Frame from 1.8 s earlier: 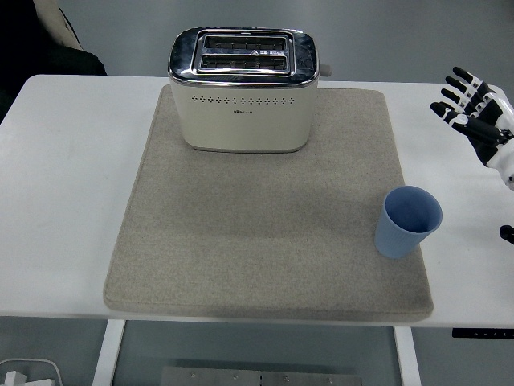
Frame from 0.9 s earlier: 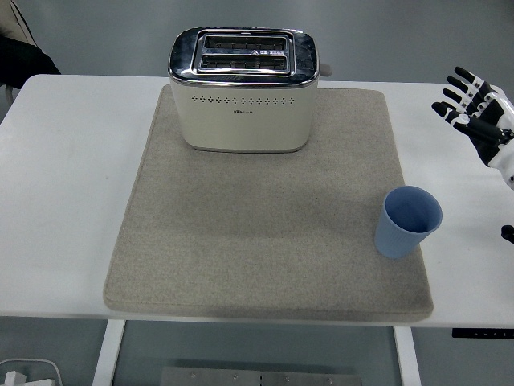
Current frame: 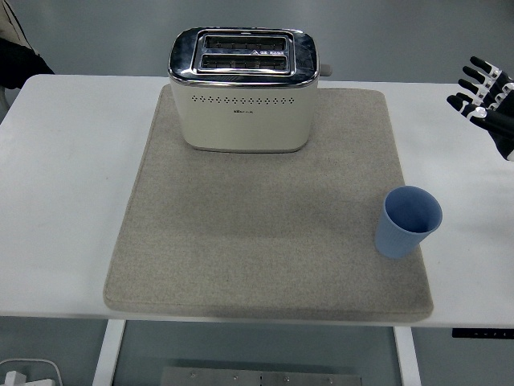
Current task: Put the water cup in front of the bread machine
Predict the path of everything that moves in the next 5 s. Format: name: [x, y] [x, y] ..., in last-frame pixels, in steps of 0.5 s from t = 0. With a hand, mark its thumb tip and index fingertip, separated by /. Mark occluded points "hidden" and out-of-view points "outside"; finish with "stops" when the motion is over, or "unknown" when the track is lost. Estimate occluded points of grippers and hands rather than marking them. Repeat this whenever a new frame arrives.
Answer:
black and white robot hand: [450, 99]/[472, 60] [460, 101]/[480, 56] [491, 149]/[503, 95] [488, 209]/[491, 149] [469, 245]/[472, 185] [453, 252]/[456, 191] [437, 256]/[442, 195] [425, 250]/[432, 191] [414, 245]/[422, 186] [410, 246]/[417, 187] [407, 248]/[415, 189]

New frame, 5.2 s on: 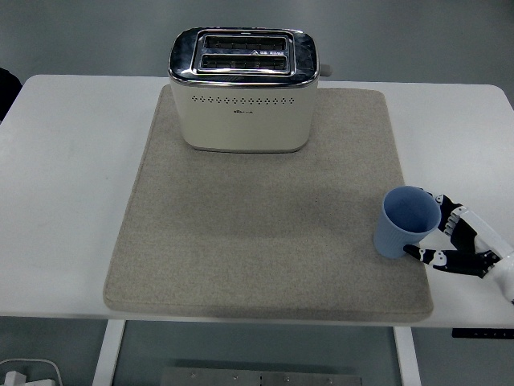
blue cup: [406, 221] [404, 221] [403, 223] [401, 224] [397, 212] [371, 190] [318, 173] [276, 164] [248, 159] [248, 162] [252, 163]
black and white robot hand: [406, 248]/[414, 189] [398, 244]/[403, 185] [393, 244]/[394, 186] [390, 243]/[390, 188] [387, 230]/[385, 177] [360, 208]/[360, 155] [308, 188]/[312, 138] [266, 176]/[271, 128] [238, 168]/[245, 124] [237, 172]/[243, 128] [241, 176]/[246, 131]

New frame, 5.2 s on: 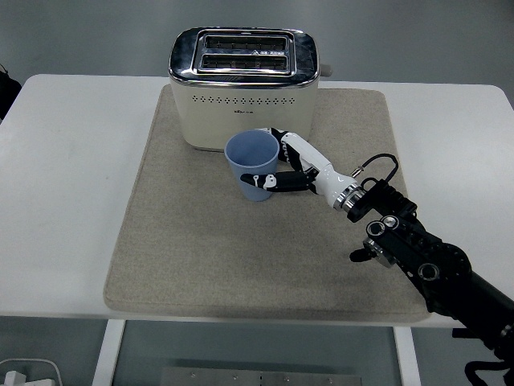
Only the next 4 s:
black and white robot hand: [243, 177]/[247, 131] [245, 178]/[250, 133] [248, 180]/[253, 134] [246, 178]/[254, 122] [242, 178]/[249, 119] [247, 173]/[253, 115] [268, 168]/[274, 111] [337, 156]/[345, 102] [408, 137]/[422, 92]

